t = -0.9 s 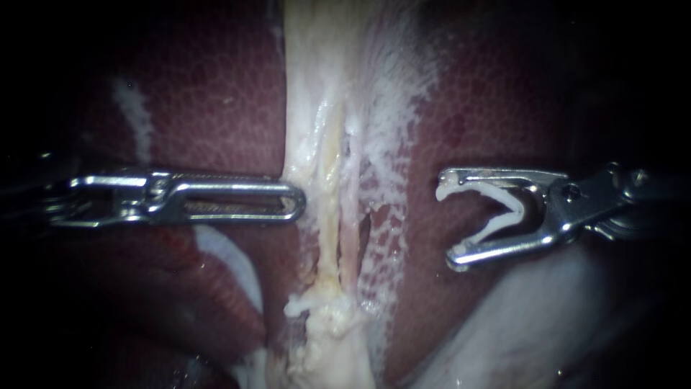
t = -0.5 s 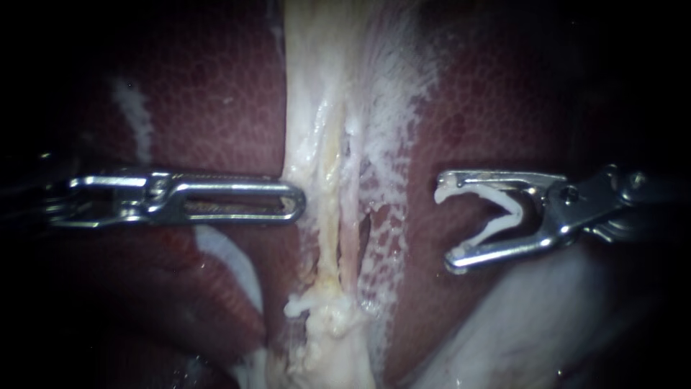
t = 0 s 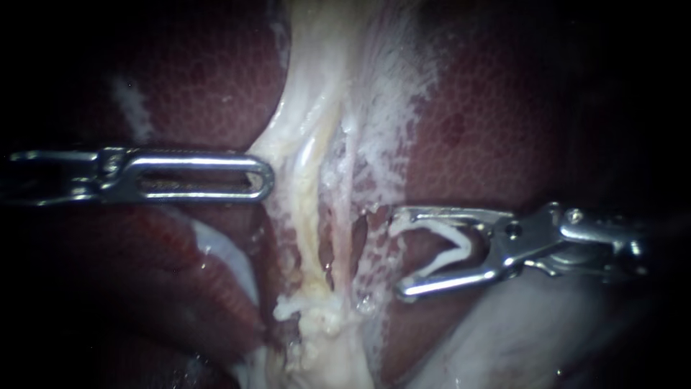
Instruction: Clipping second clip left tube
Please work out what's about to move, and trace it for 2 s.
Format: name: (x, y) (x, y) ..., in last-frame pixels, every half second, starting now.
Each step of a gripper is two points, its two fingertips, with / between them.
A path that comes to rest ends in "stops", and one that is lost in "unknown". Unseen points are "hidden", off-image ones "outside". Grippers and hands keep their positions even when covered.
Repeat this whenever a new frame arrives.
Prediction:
white surgical clip: (433, 249) (366, 282) (334, 293) (303, 302) (295, 302)
right gripper: (392, 213)/(398, 292) (330, 252)/(335, 321) (296, 261)/(301, 331) (267, 276)/(272, 341) (260, 277)/(265, 340)

